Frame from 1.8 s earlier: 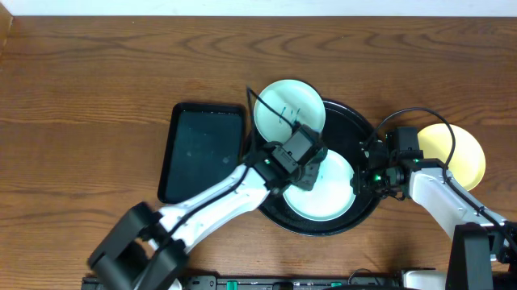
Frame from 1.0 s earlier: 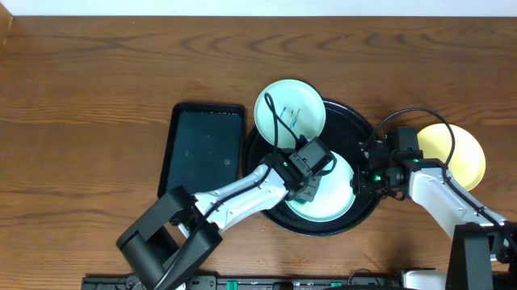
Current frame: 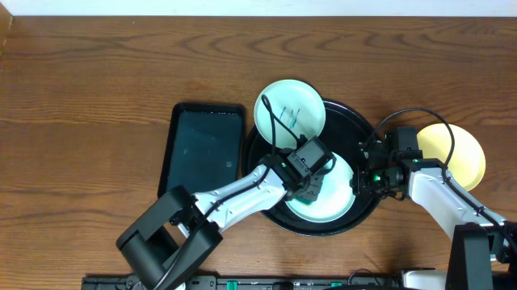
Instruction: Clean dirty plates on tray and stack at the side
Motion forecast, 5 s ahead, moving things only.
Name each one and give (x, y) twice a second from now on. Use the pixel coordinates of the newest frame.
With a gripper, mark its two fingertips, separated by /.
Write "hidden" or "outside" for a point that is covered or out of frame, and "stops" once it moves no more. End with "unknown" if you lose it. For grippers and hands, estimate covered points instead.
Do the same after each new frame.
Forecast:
mint green plate: (319, 186) (320, 185) (327, 174) (339, 159) (337, 153) (324, 142) (320, 134) (344, 135) (389, 142) (434, 148) (448, 156)
green and yellow sponge: (309, 184) (266, 162) (229, 147) (212, 150) (210, 156) stops
robot's left gripper: (321, 180)/(323, 181) (294, 151)/(296, 152) (228, 128)/(230, 128) (221, 138)/(223, 138) (216, 143)/(218, 143) stops
robot's right gripper: (352, 184)/(352, 184) (352, 182)/(352, 182) (356, 171)/(356, 171) (380, 153)/(380, 153) (377, 143)/(377, 143) (358, 128)/(358, 128) (344, 123)/(344, 123) (380, 132)/(380, 132) (428, 152)/(428, 152) (459, 171)/(463, 181) (414, 134)/(423, 146)

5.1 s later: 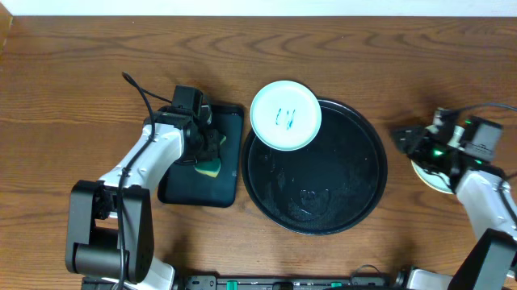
mint green plate: (286, 115) (286, 115) (286, 115) (286, 115) (292, 134) (303, 158) stops
robot's right gripper: (396, 132)/(406, 142) (354, 109)/(376, 109) (317, 109)/(336, 106) (314, 114)/(324, 114) (327, 130)/(327, 130) (338, 156)/(338, 156) stops

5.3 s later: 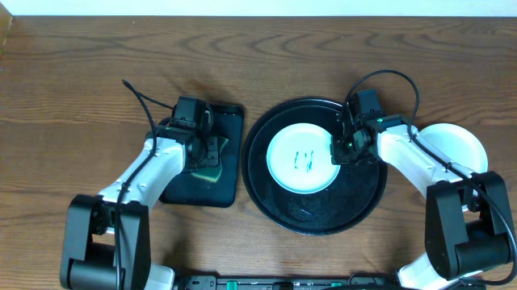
green and yellow sponge: (209, 159) (209, 159) (209, 159) (209, 144) (209, 132) (211, 130) (211, 130) (211, 130) (215, 137) (232, 141) (266, 149)
robot's left gripper: (208, 146)/(222, 146) (211, 145)/(224, 145) (217, 148)/(219, 148) (210, 131)/(213, 131) (208, 121)/(209, 121) (209, 120)/(210, 120) (209, 120)/(210, 120) (209, 119)/(210, 119) (214, 123)/(216, 123) (218, 137)/(221, 137) (277, 139)/(279, 139)
robot's right gripper: (338, 157)/(338, 157) (338, 157)/(338, 157) (338, 157)/(338, 157) (338, 157)/(338, 157) (338, 157)/(338, 157) (338, 157)/(338, 157) (338, 157)/(338, 157) (338, 157)/(338, 157) (338, 157)/(338, 157) (338, 158)/(338, 158) (330, 166)/(330, 166)

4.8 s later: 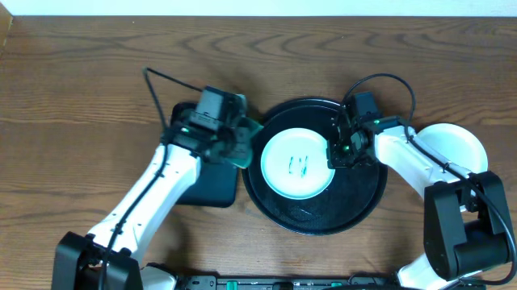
mint green plate: (297, 164) (296, 166) (296, 166) (296, 166) (296, 166) (296, 166) (296, 166) (296, 166) (292, 164) (312, 149) (334, 130)
green and yellow sponge: (244, 143) (290, 159) (297, 168) (285, 154) (283, 159) (282, 162) (293, 159) (281, 161) (242, 147) (220, 146) (206, 149)
robot's left gripper: (252, 131)/(254, 132) (306, 152)/(308, 152) (307, 164)/(309, 165) (304, 147)/(306, 147) (314, 160)/(316, 161) (286, 154)/(288, 154) (303, 150)/(305, 151) (290, 157)/(292, 157) (258, 134)/(261, 134) (207, 124)/(210, 124) (211, 136)/(213, 136)
robot's right gripper: (332, 162)/(332, 162) (329, 166)/(329, 166) (329, 166)/(329, 166) (329, 167)/(329, 167) (329, 167)/(329, 167) (329, 167)/(329, 167) (329, 167)/(329, 167) (328, 167)/(328, 167) (324, 160)/(324, 160) (347, 136)/(347, 136) (370, 121)/(370, 121)

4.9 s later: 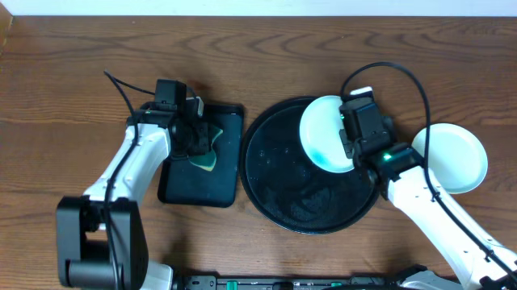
mint green plate: (334, 134) (335, 115) (336, 101) (342, 108) (380, 121) (449, 159) stops
robot's left gripper: (210, 133)/(212, 133) (204, 138)/(221, 137) (195, 129)/(222, 129) (195, 131)/(222, 131) (195, 132)/(222, 131) (195, 132)/(222, 131) (190, 137)/(218, 134) (174, 160)/(205, 155) (163, 166)/(196, 165) (158, 174)/(193, 174) (158, 175)/(193, 174)
robot's right gripper: (368, 124)/(368, 124) (364, 111)/(364, 111) (364, 99)/(364, 99) (369, 108)/(369, 108) (420, 133)/(420, 133) (475, 179)/(479, 186) (398, 129)/(423, 144) (359, 167)/(395, 170) (380, 167)/(424, 164) (380, 190)/(425, 187) (380, 197)/(424, 195)

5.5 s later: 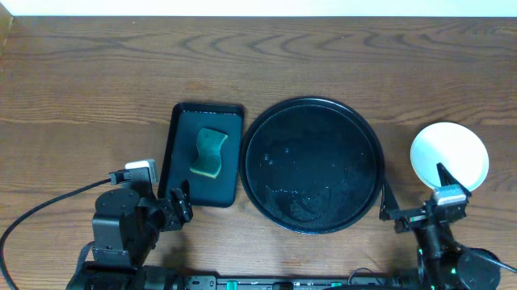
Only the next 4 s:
robot's left gripper: (159, 175)/(193, 175) (159, 175)/(193, 175) (159, 175)/(193, 175) (159, 175)/(193, 175) (153, 180)/(188, 178) (155, 167)/(188, 166) (155, 158)/(189, 160) stops
robot's right gripper: (385, 175)/(436, 165) (377, 164)/(423, 158) (375, 168)/(420, 162) stops

